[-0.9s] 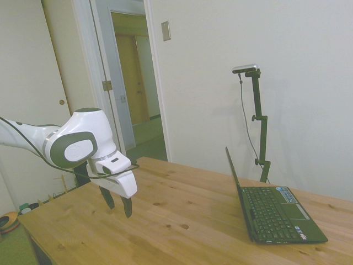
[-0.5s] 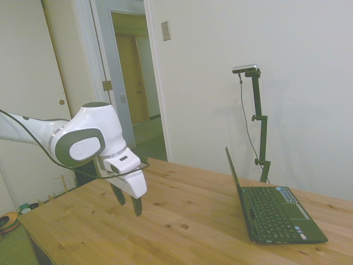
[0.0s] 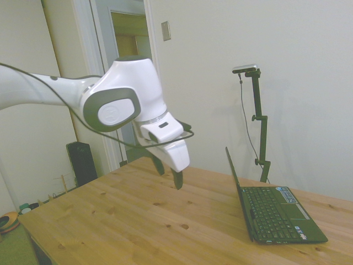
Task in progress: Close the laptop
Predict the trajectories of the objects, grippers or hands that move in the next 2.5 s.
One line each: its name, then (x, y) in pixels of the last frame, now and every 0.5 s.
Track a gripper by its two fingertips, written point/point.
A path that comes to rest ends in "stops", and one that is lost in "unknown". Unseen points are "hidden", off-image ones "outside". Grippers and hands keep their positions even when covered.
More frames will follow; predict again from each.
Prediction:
gripper: (183, 184)/(167, 171) (212, 173)/(196, 162) (216, 167)/(202, 158) (212, 164)/(204, 159) (215, 167)/(214, 167) (243, 170)/(243, 170)

